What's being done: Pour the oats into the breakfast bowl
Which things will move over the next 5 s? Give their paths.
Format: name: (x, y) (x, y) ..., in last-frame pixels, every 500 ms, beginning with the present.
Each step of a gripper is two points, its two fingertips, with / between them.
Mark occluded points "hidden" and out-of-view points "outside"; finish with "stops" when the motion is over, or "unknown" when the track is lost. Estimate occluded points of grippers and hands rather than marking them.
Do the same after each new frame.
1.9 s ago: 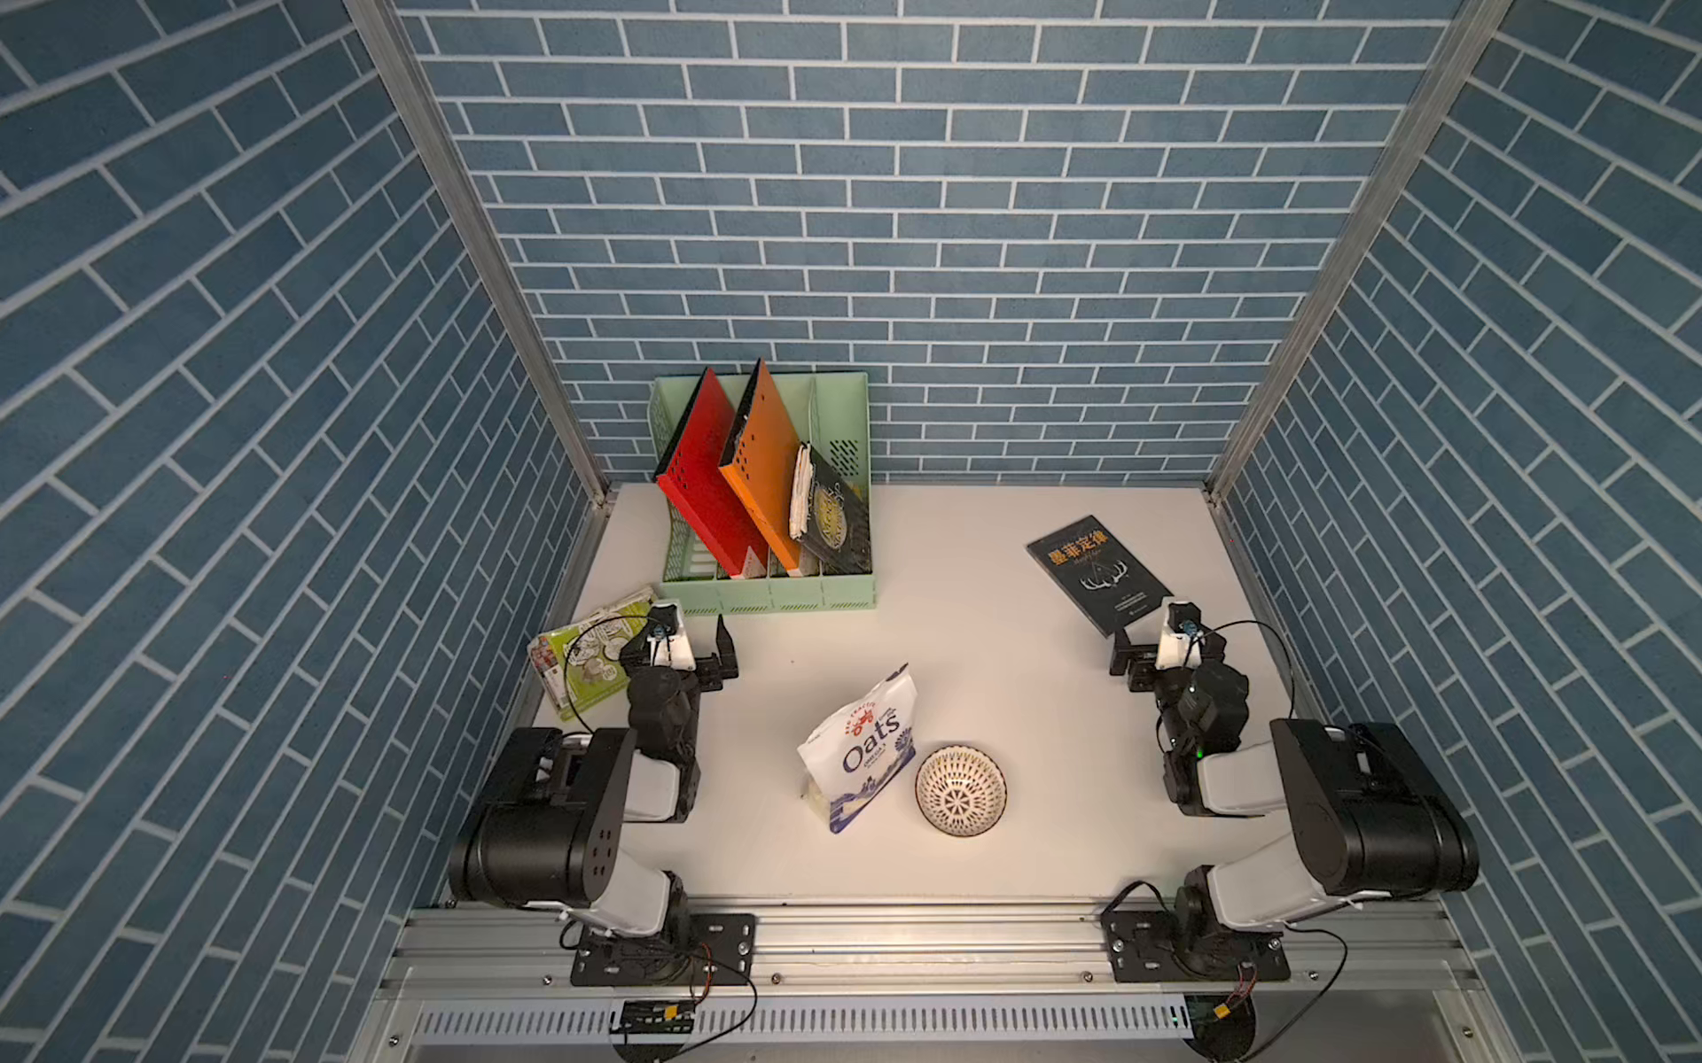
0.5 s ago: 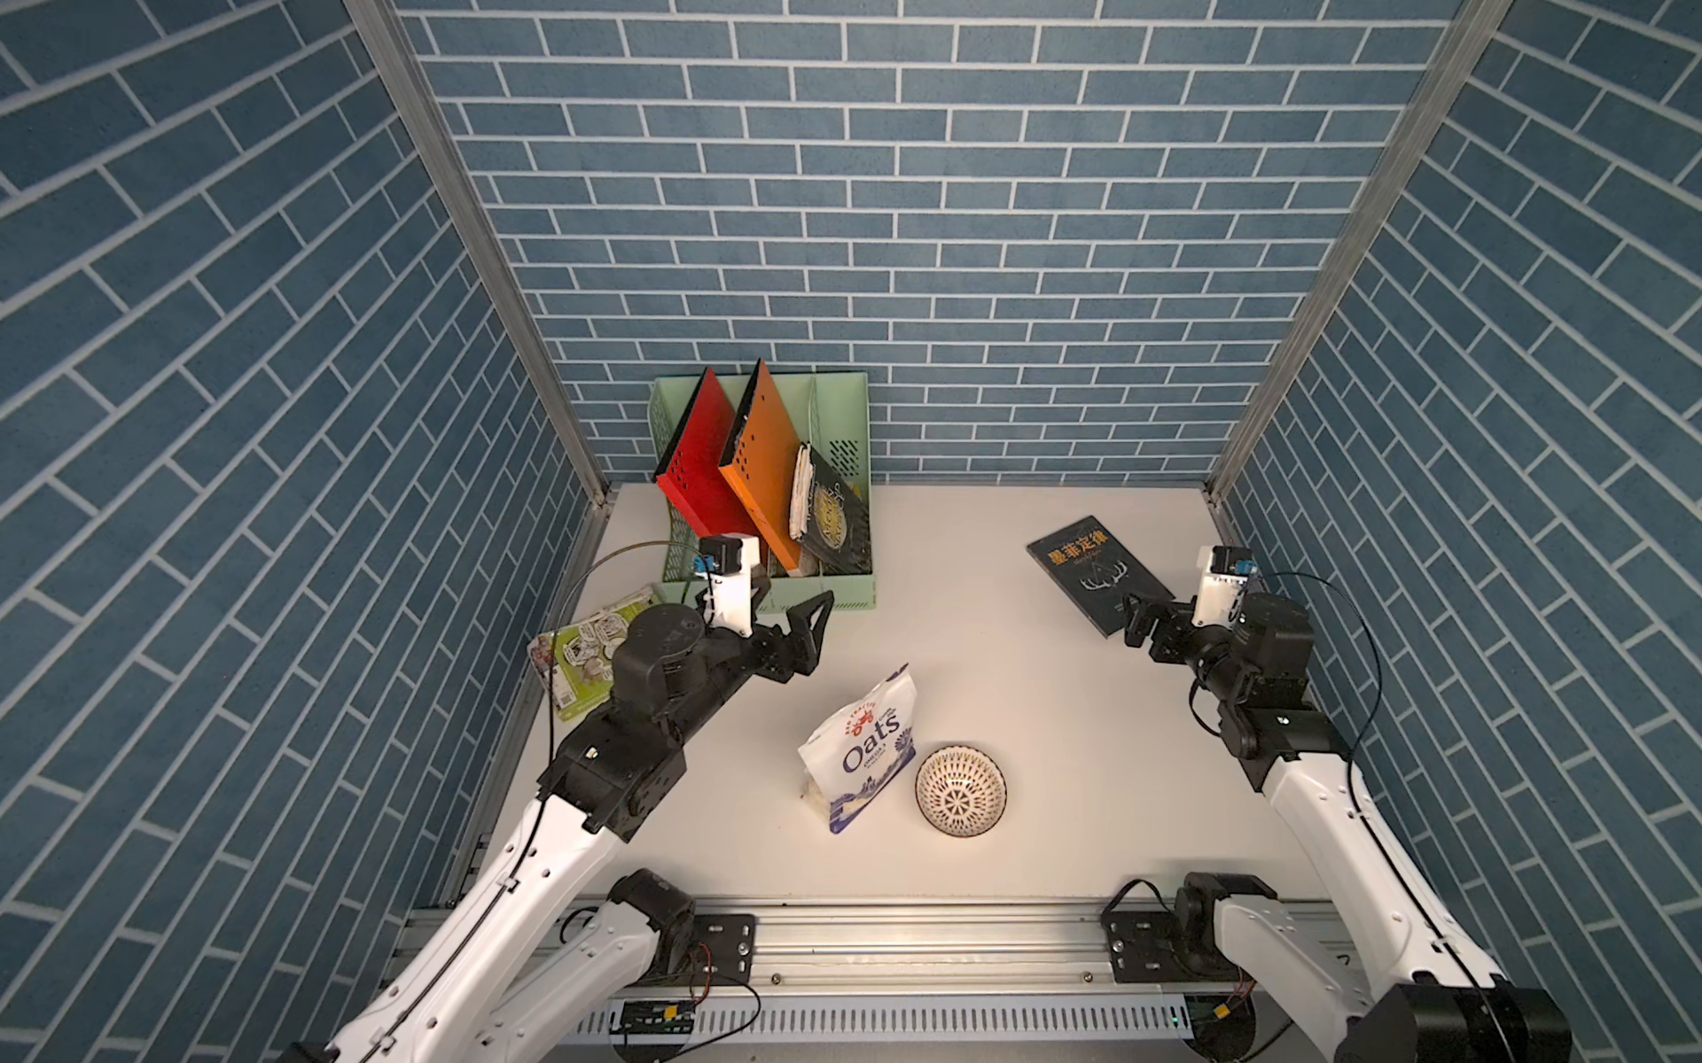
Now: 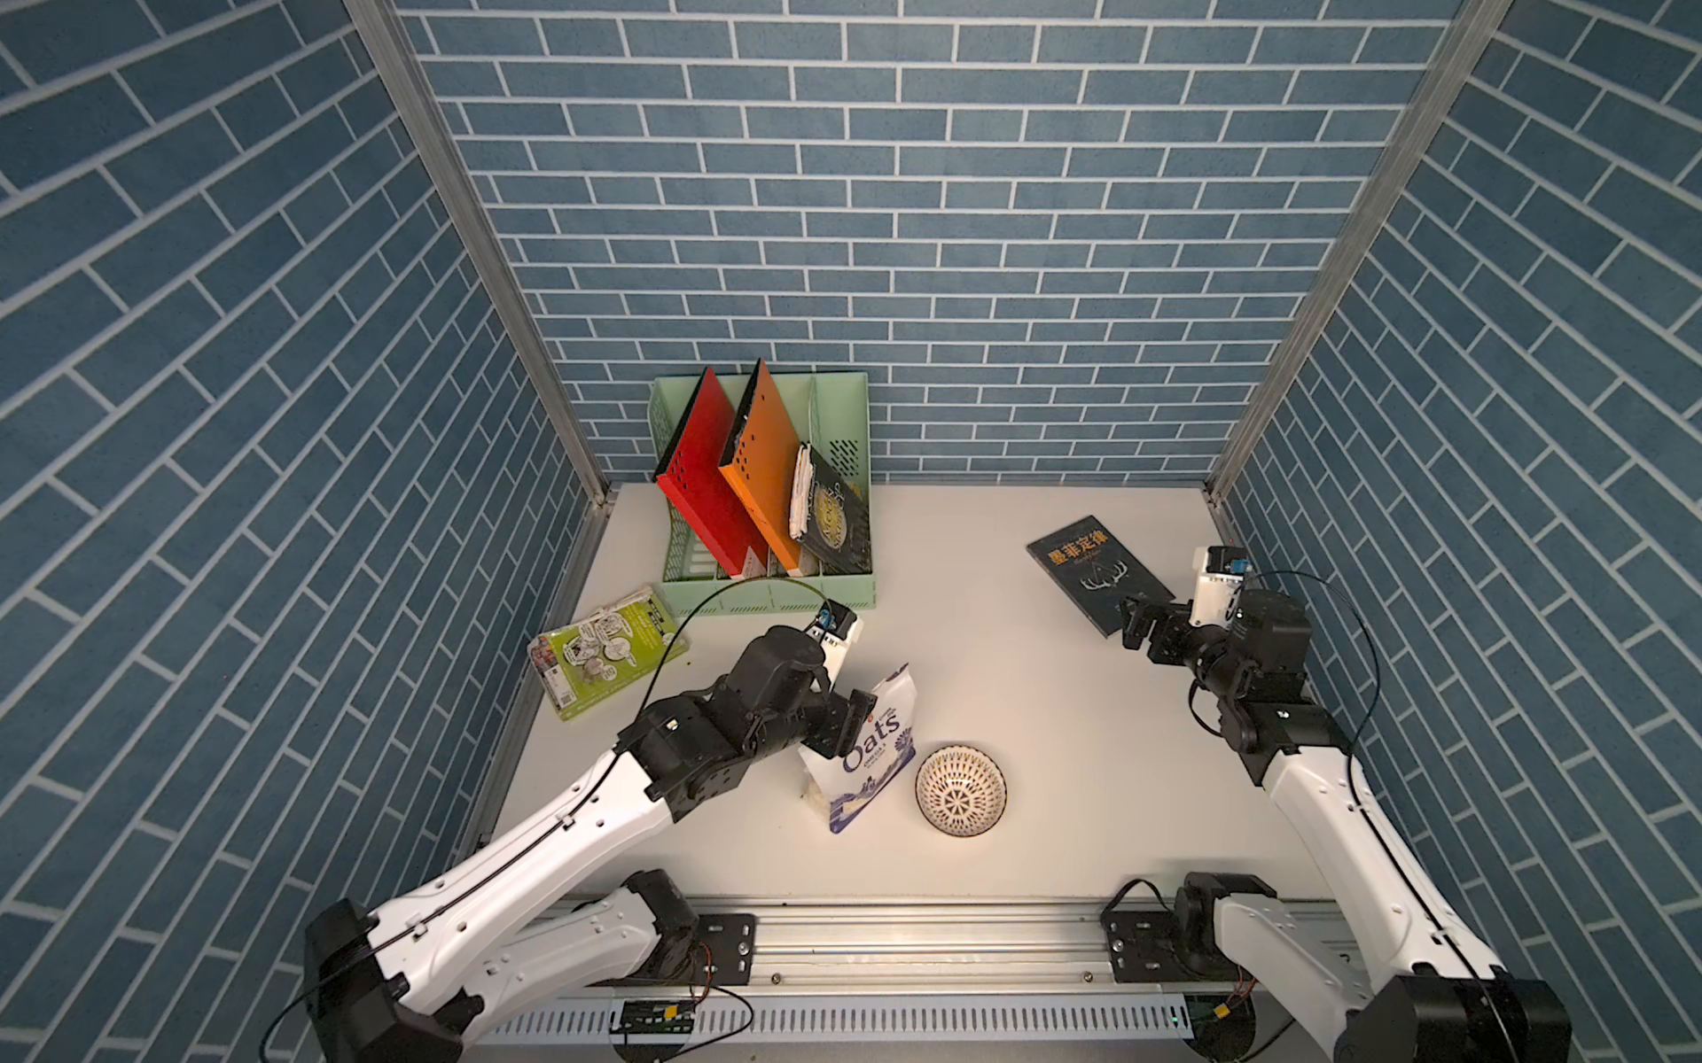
white and purple oats bag: (859, 749) (854, 735) (902, 648) (933, 631) stops
robot's left gripper: (831, 677)/(875, 702) (861, 682)/(863, 683) (910, 591)/(912, 591) (947, 573)/(951, 573) (907, 546)/(929, 547) (903, 638)/(923, 642) (913, 627)/(934, 631) (914, 627)/(934, 630) (910, 624)/(931, 628) (907, 615)/(933, 619) (922, 620)/(947, 624)
robot's right gripper: (1122, 594)/(1185, 601) (1124, 592)/(1187, 599) (1124, 584)/(1186, 594) (1105, 579)/(1164, 590) (1065, 555)/(1111, 559) (958, 580)/(984, 582) (948, 578)/(963, 580) (945, 580)/(958, 583) (951, 585)/(951, 585) (961, 598)/(962, 599) (964, 603)/(968, 605)

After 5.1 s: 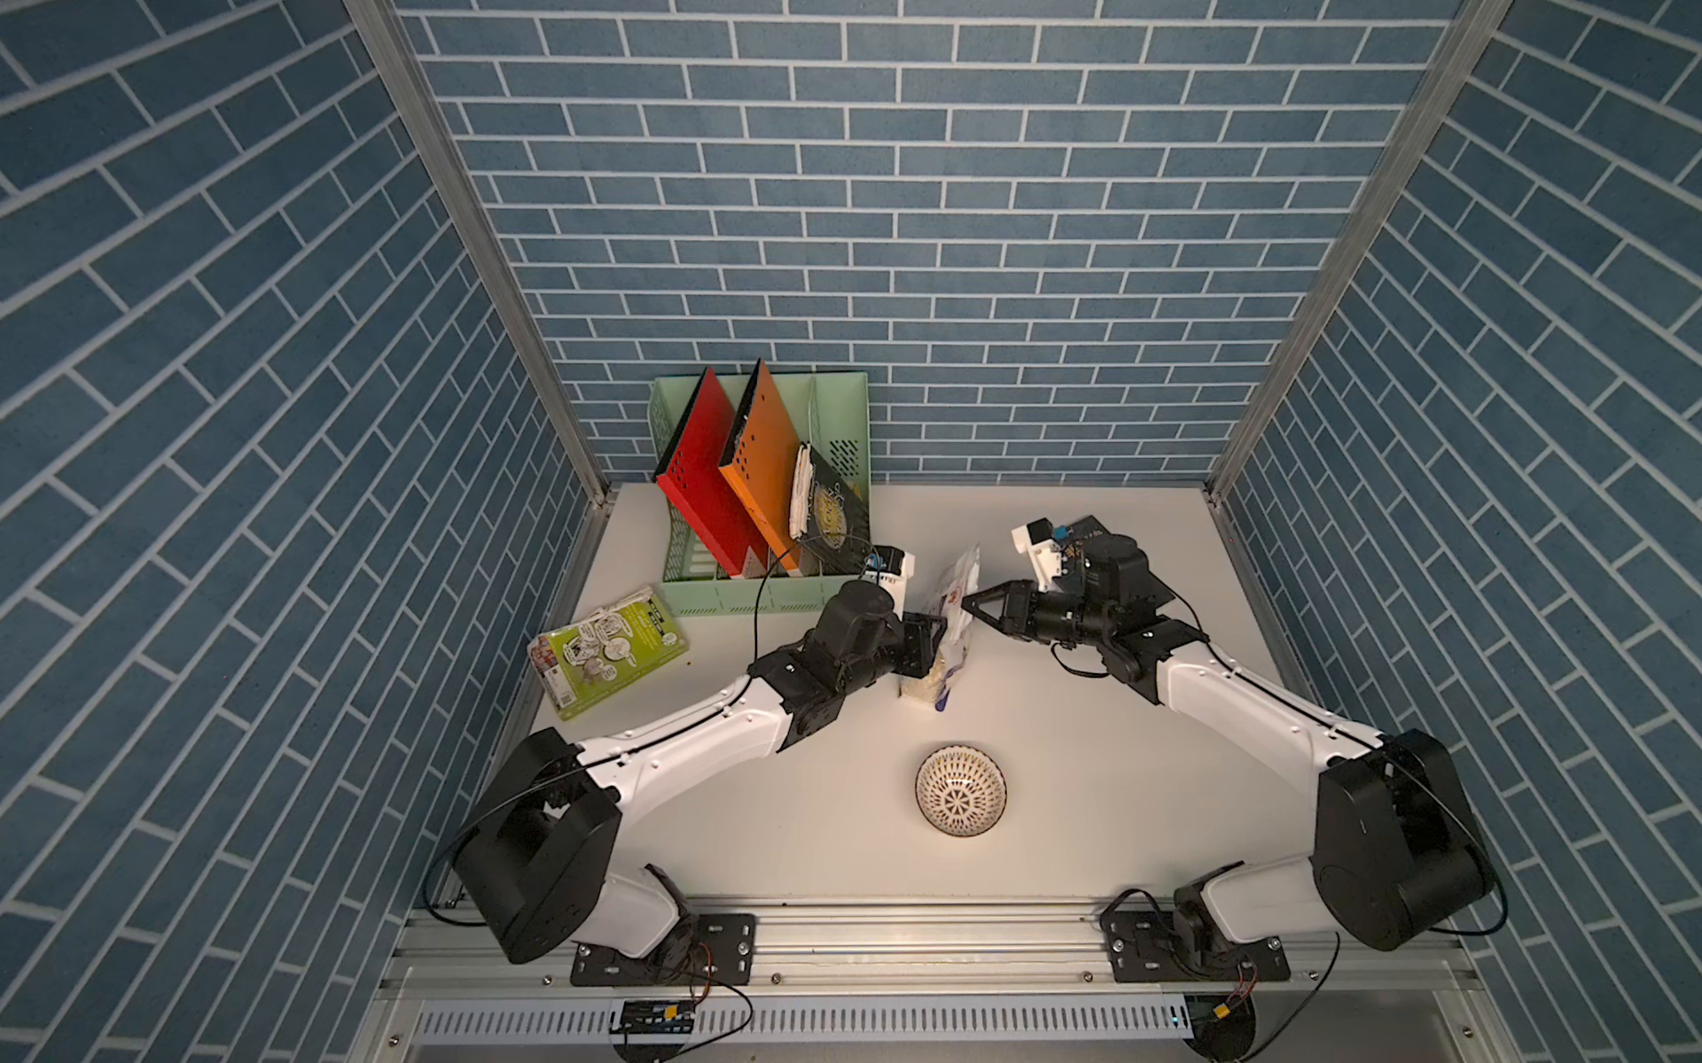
robot's left gripper: (922, 619)/(947, 624) (923, 619)/(947, 623) (922, 619)/(948, 623) (922, 619)/(948, 623) (923, 618)/(948, 622) (924, 584)/(957, 589) (946, 570)/(976, 577) (940, 574)/(965, 580) (944, 573)/(966, 579) (954, 577)/(956, 577) (937, 572)/(939, 573)

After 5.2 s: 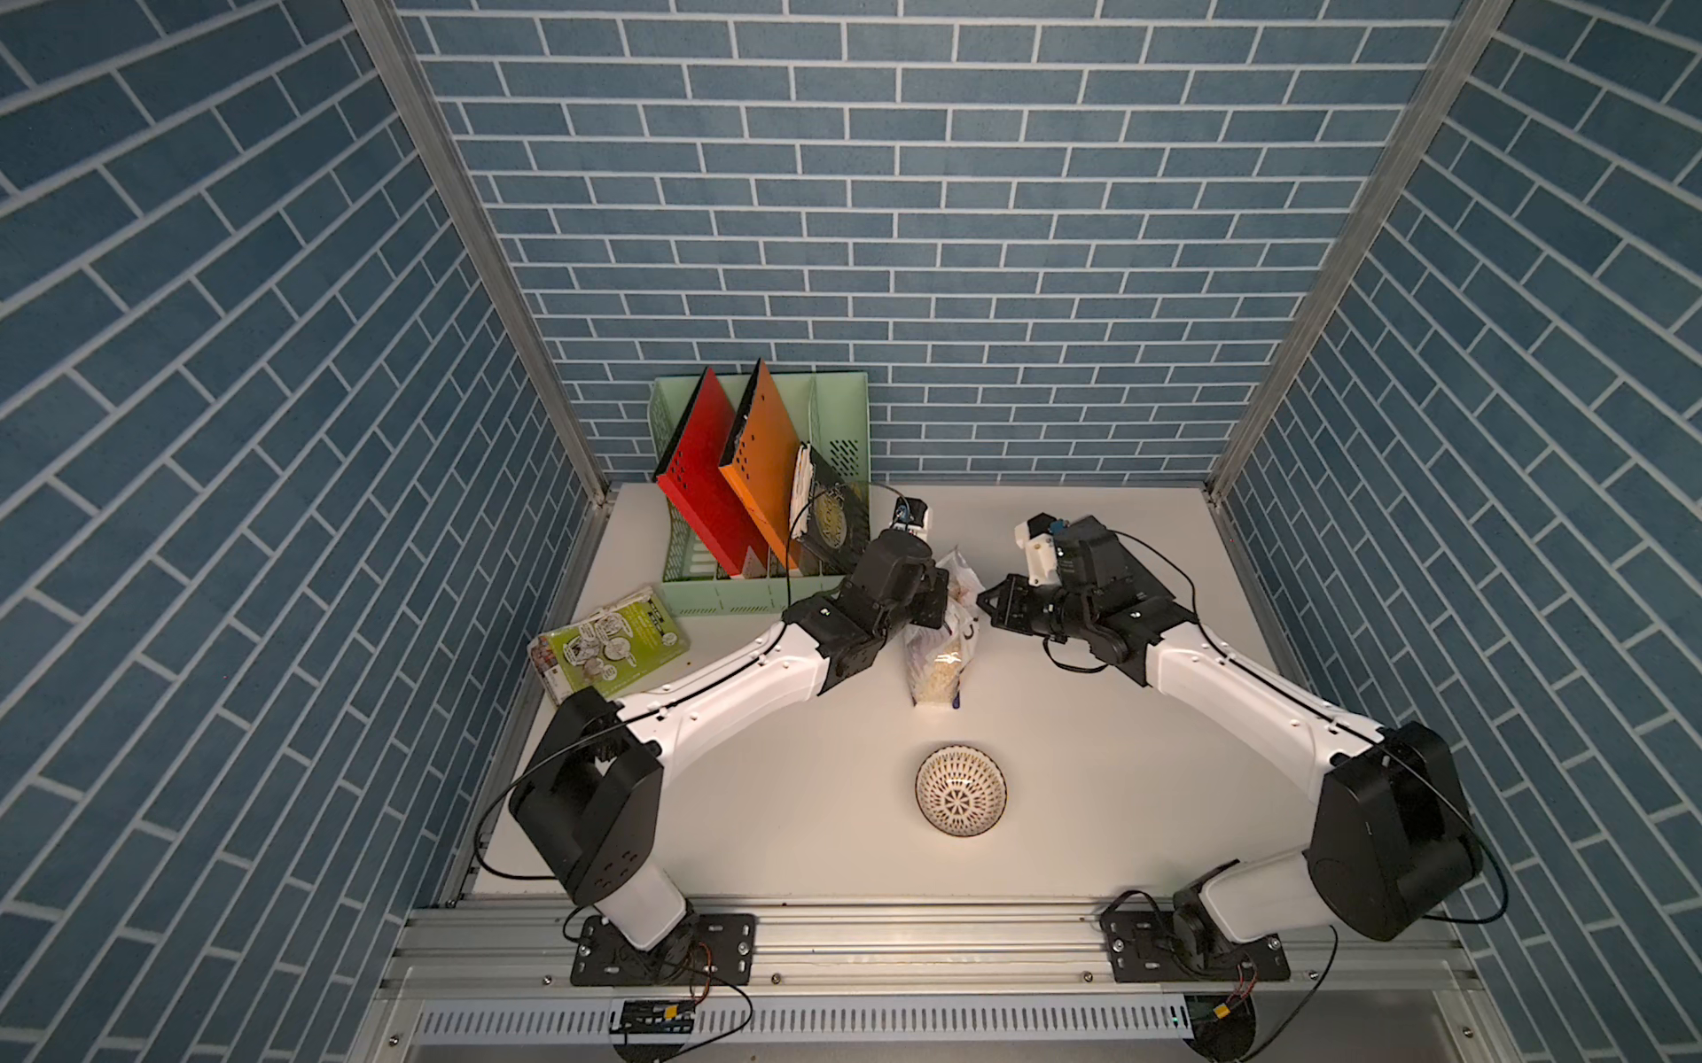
white and purple oats bag: (941, 630) (981, 609) (965, 620) (960, 625) (968, 623) (971, 622) (971, 622) (971, 622) (967, 622) (968, 619) (1005, 610)
robot's left gripper: (929, 571)/(931, 571) (926, 580)/(927, 581) (917, 580)/(945, 585) (917, 580)/(932, 582) (929, 584)/(931, 585) (942, 581)/(943, 581) (942, 581)/(943, 582) (942, 581)/(943, 581) (943, 582)/(945, 582) (919, 585)/(931, 587) (892, 666)/(922, 676)
robot's right gripper: (981, 597)/(981, 597) (992, 547)/(993, 547) (971, 568)/(971, 568) (977, 564)/(977, 564) (1003, 547)/(1029, 539) (999, 666)/(1050, 640) (977, 664)/(1027, 639) (956, 649)/(1002, 627) (953, 652)/(990, 634) (963, 641)/(973, 636) (1018, 634)/(1029, 629)

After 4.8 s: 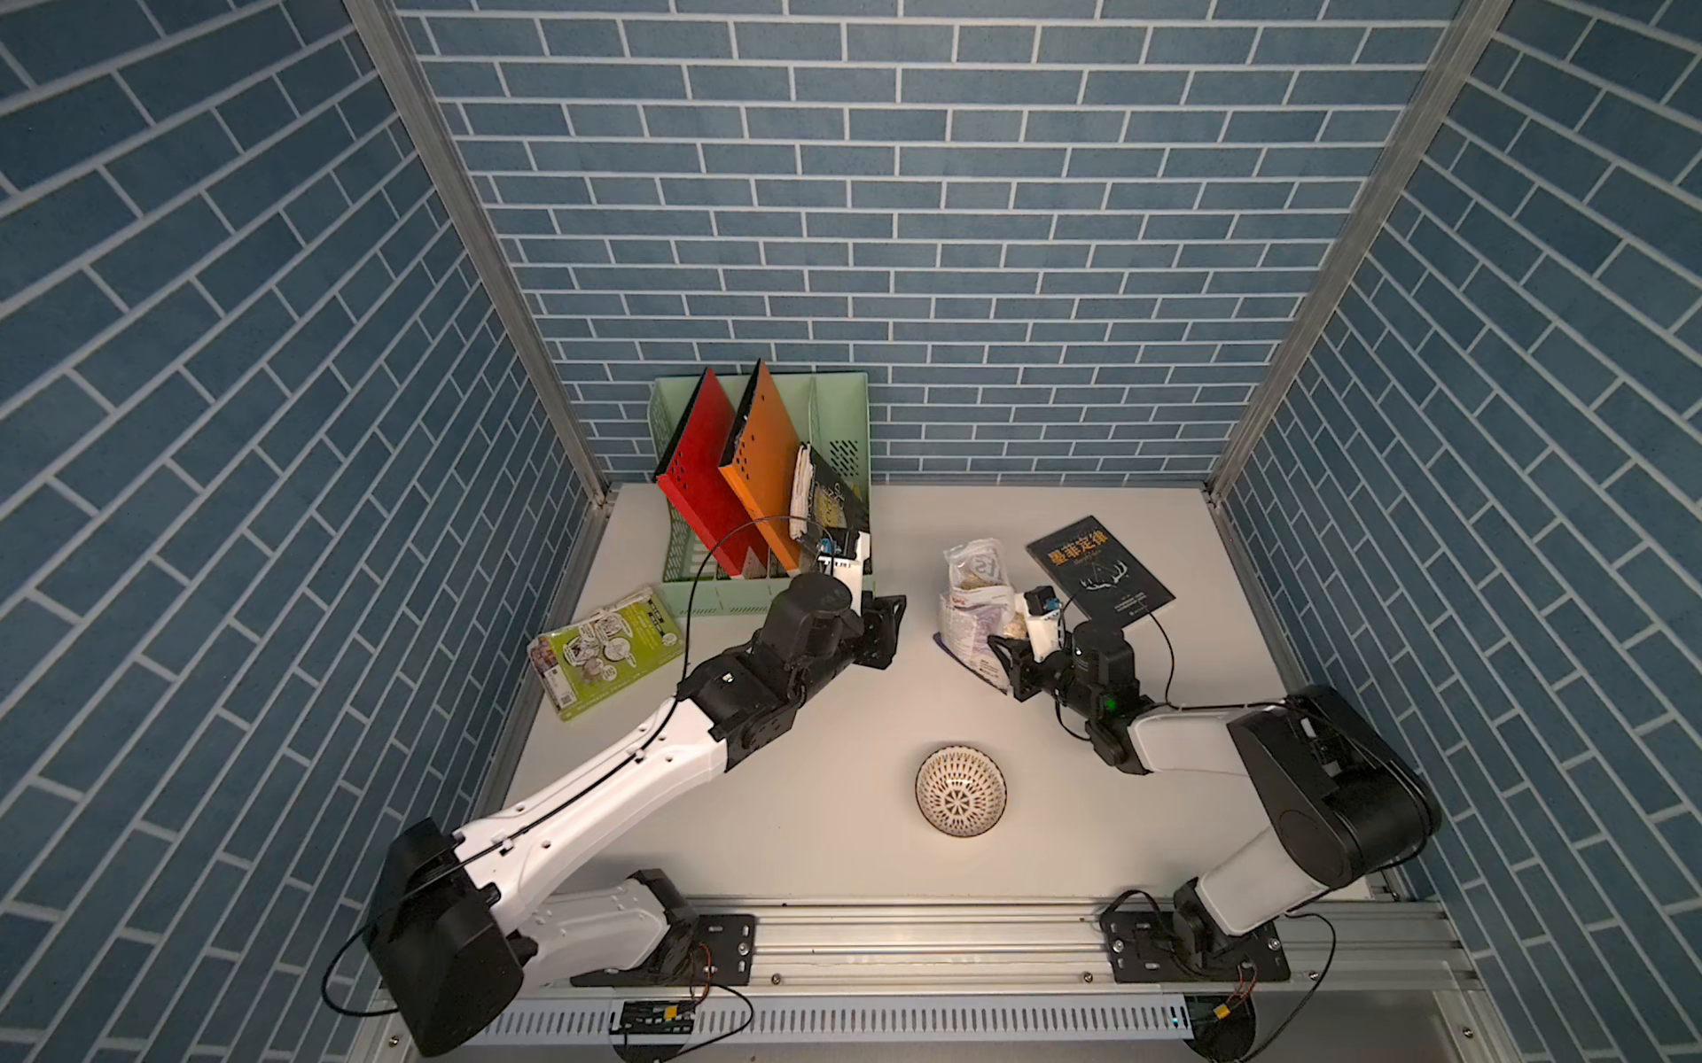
white and purple oats bag: (979, 614) (1026, 606) (1043, 596) (1044, 589) (1023, 615) (1007, 657) (991, 661) (989, 665) (988, 656) stops
patterned breakfast bowl: (960, 789) (960, 789) (958, 786) (947, 769) (912, 709) stops
robot's left gripper: (874, 597)/(906, 602) (914, 734)/(942, 745) (924, 762)/(937, 768) (915, 759)/(919, 761) (874, 697)/(879, 697) (872, 685)/(886, 687) (817, 667)/(856, 668) (734, 671)/(799, 655) stops
robot's right gripper: (993, 636)/(1003, 630) (1041, 628)/(1053, 623) (1056, 625)/(1069, 619) (1068, 606)/(1081, 599) (1050, 639)/(1061, 627) (1040, 673)/(1048, 659) (1021, 670)/(1027, 655) (1022, 669)/(1024, 653) (1008, 664)/(1008, 648) stops

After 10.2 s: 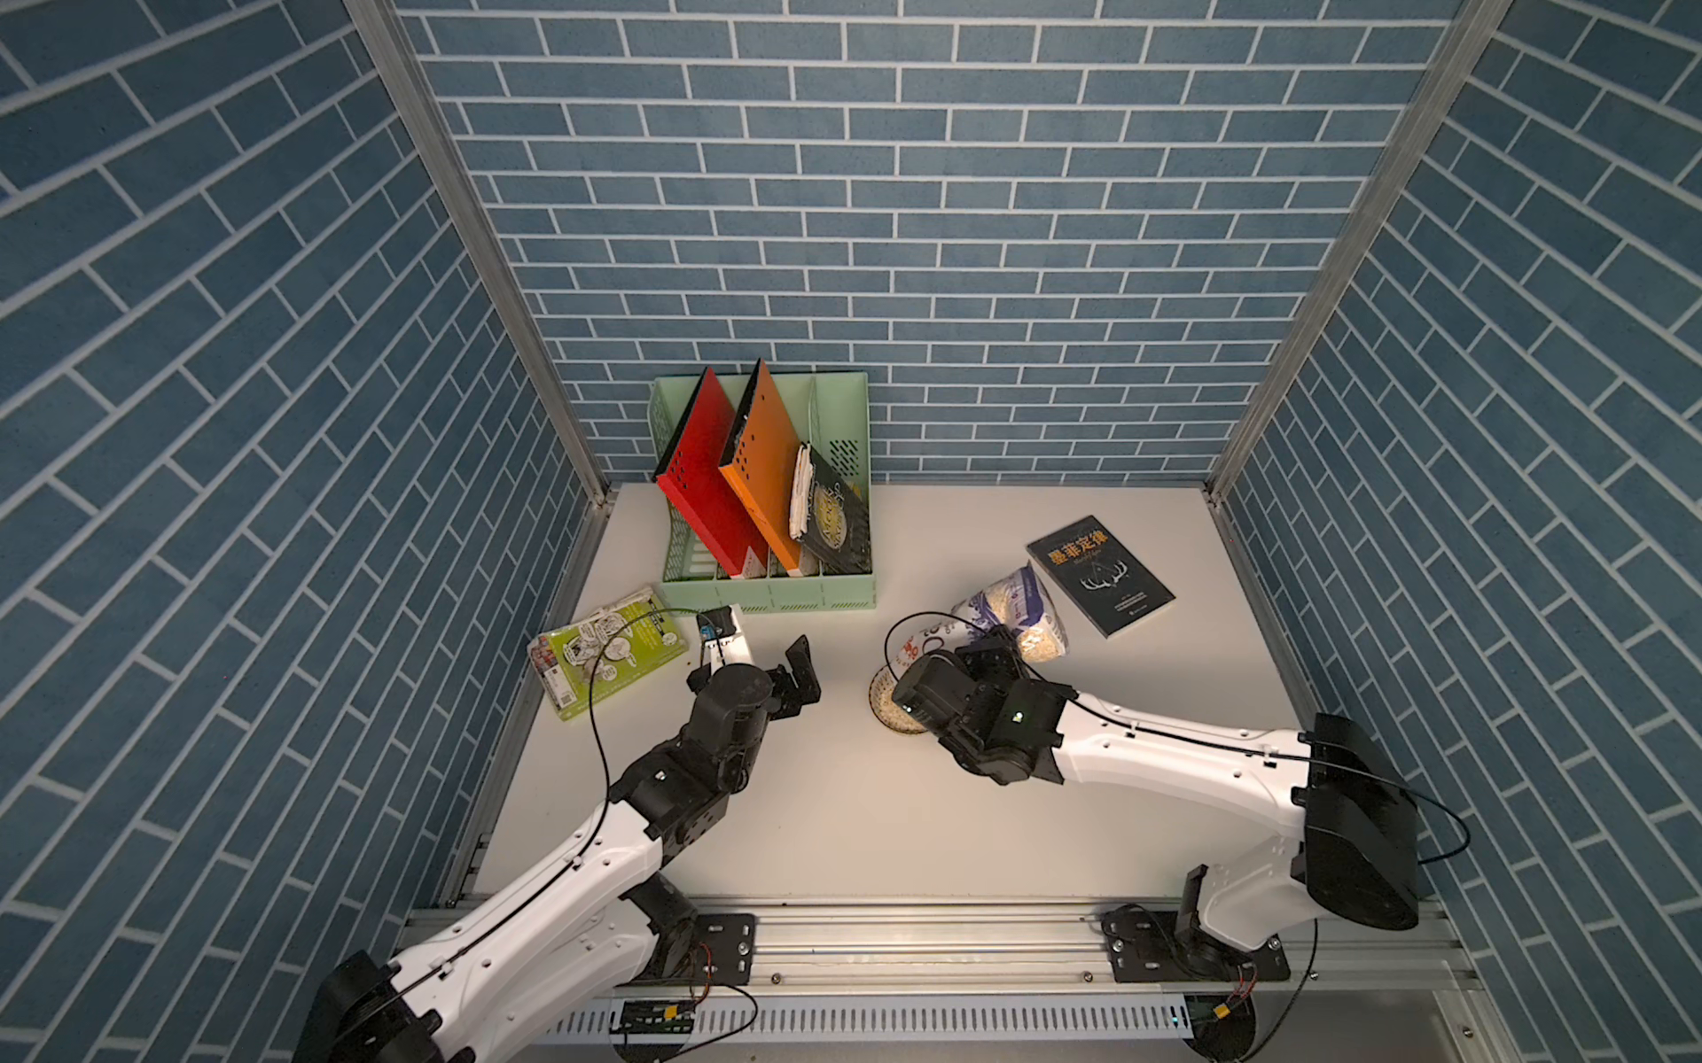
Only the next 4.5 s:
white and purple oats bag: (992, 630) (984, 626) (977, 624) (973, 624) (977, 628) (987, 634) (995, 645) (1001, 658) (1010, 665) (1021, 667)
robot's left gripper: (737, 654)/(805, 640) (737, 654)/(805, 640) (737, 654)/(805, 640) (737, 654)/(805, 641) (737, 655)/(805, 641) (736, 654)/(804, 641) (734, 650)/(803, 636) (735, 642)/(805, 629) (752, 595)/(822, 590) (754, 579)/(824, 579)
robot's right gripper: (1001, 644)/(997, 630) (996, 642)/(990, 629) (986, 639)/(980, 626) (985, 644)/(979, 632) (988, 646)/(982, 634) (1000, 645)/(995, 632) (1007, 655)/(1005, 640) (1028, 659)/(1030, 643) (1039, 686)/(1045, 671) (1042, 683)/(1050, 670)

